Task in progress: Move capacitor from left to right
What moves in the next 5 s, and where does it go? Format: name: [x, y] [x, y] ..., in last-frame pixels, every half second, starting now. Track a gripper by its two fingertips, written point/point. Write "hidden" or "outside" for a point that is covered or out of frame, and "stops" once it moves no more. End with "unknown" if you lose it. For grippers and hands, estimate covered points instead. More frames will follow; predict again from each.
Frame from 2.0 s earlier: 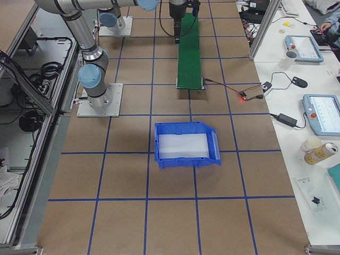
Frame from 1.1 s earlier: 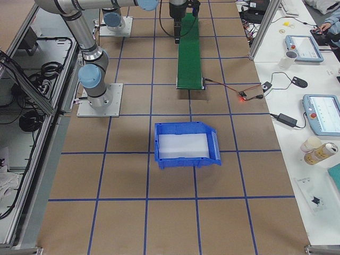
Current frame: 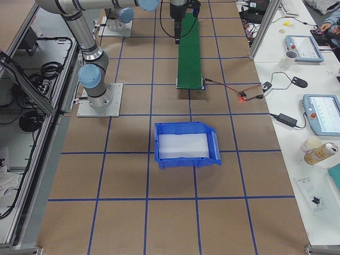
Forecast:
robot's left gripper: outside outside/[176, 1] outside/[171, 4] outside/[171, 5] [170, 1]/[172, 5] [172, 0]/[172, 2] outside outside [190, 1]/[190, 3] [190, 9]/[190, 11] [189, 13]/[189, 16]

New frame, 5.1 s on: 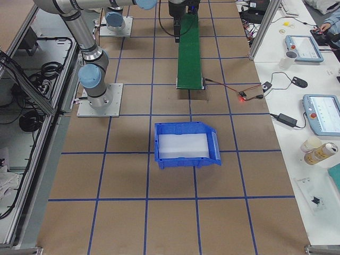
robot's left gripper: [189, 15]/[189, 17] [188, 15]/[188, 17] [186, 7]/[186, 13] outside/[179, 0] outside/[177, 0] outside/[177, 2] outside/[177, 3] outside/[178, 5] stops
robot's right gripper: [178, 33]/[178, 43] [178, 33]/[178, 43] [178, 33]/[178, 43] [181, 33]/[180, 43] [190, 48]/[190, 59] [196, 69]/[195, 79] [196, 69]/[196, 79] [197, 62]/[196, 74] [195, 64]/[196, 76] [193, 65]/[195, 77] [193, 67]/[194, 78]

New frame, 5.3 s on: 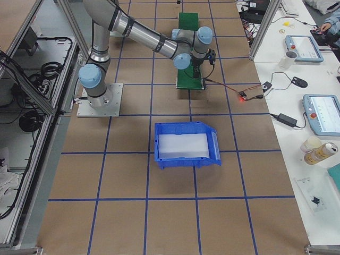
small dark cylindrical capacitor: hidden hidden hidden hidden hidden [192, 77] [198, 73] [201, 84] [201, 116] [200, 136] [198, 141]
robot's right gripper: [193, 67]/[194, 78] [193, 66]/[194, 78] [193, 66]/[194, 78] [193, 66]/[194, 78] [194, 66]/[194, 78] [193, 72]/[194, 80] [196, 73]/[197, 77] [204, 72]/[206, 75] [205, 105]/[207, 109] [199, 138]/[202, 143] [195, 141]/[198, 147]

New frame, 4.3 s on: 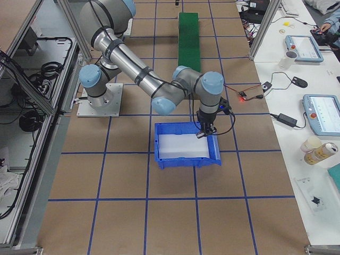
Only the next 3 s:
small dark cylindrical capacitor: [201, 134] [199, 139] [196, 144] stops
robot's right gripper: [204, 129]/[207, 133] [195, 141]/[198, 146] [196, 133]/[203, 145] [194, 96]/[201, 109] [189, 51]/[193, 62] [183, 32]/[185, 41] [182, 30]/[184, 40]

